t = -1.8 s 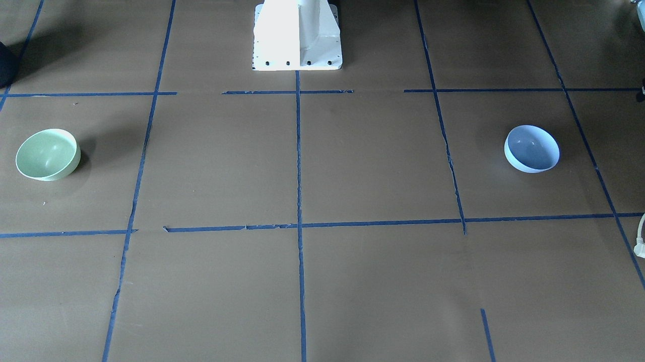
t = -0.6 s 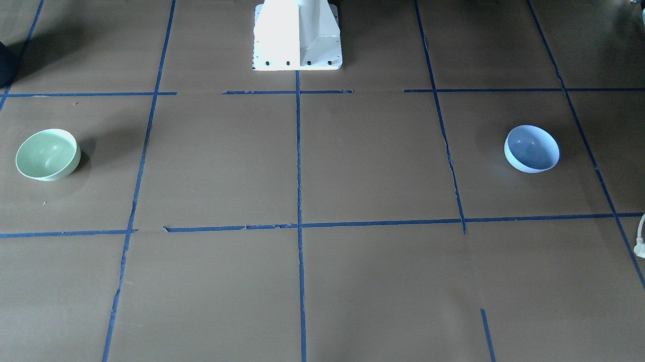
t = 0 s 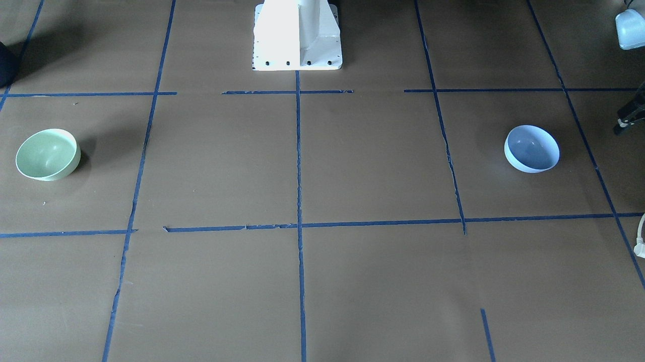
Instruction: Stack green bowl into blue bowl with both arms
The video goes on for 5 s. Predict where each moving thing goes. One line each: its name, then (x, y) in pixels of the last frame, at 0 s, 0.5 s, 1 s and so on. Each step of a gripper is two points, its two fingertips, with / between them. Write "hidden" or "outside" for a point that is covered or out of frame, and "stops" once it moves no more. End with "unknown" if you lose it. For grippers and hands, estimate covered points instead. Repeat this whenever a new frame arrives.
blue bowl: (531, 149) (529, 149) (528, 149) (488, 151) (410, 156) (333, 161) (304, 157) stops
robot's left gripper: (625, 145)/(590, 143) (571, 150)/(540, 150) (553, 152)/(536, 153) (538, 156)/(536, 156) (477, 168)/(475, 168) (356, 161)/(355, 161) (324, 157)/(322, 158) (331, 156)/(313, 158) (392, 154)/(354, 155) (580, 161)/(535, 153) outside

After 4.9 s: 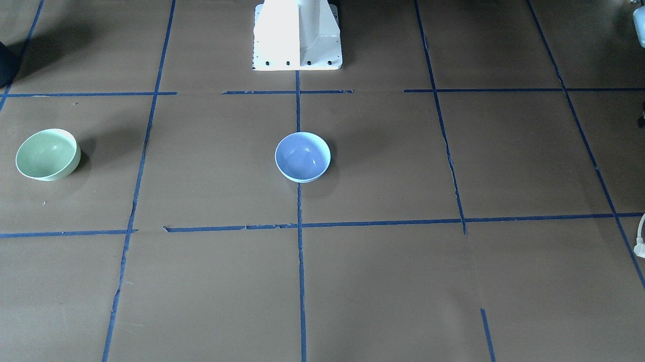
green bowl: (47, 155) (47, 155) (47, 155) (47, 155) (102, 158) (160, 161) (218, 156) (277, 149) (305, 146) (304, 150) (303, 153)
robot's left gripper: outside/(639, 128) outside outside stops
robot's right gripper: outside outside (30, 151)/outside (44, 155)/(20, 158) (50, 153)/(48, 153) (120, 162)/(118, 162) (239, 145)/(238, 145) (283, 139)/(281, 139) (281, 142)/(279, 141) (279, 143)/(277, 143) (270, 159)/(245, 154)

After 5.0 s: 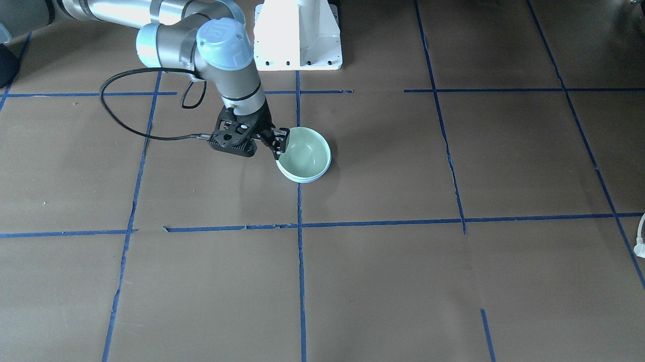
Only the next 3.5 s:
robot's right gripper: (271, 158)/(247, 153) (177, 191)/(137, 188) (16, 193)/outside outside outside stops

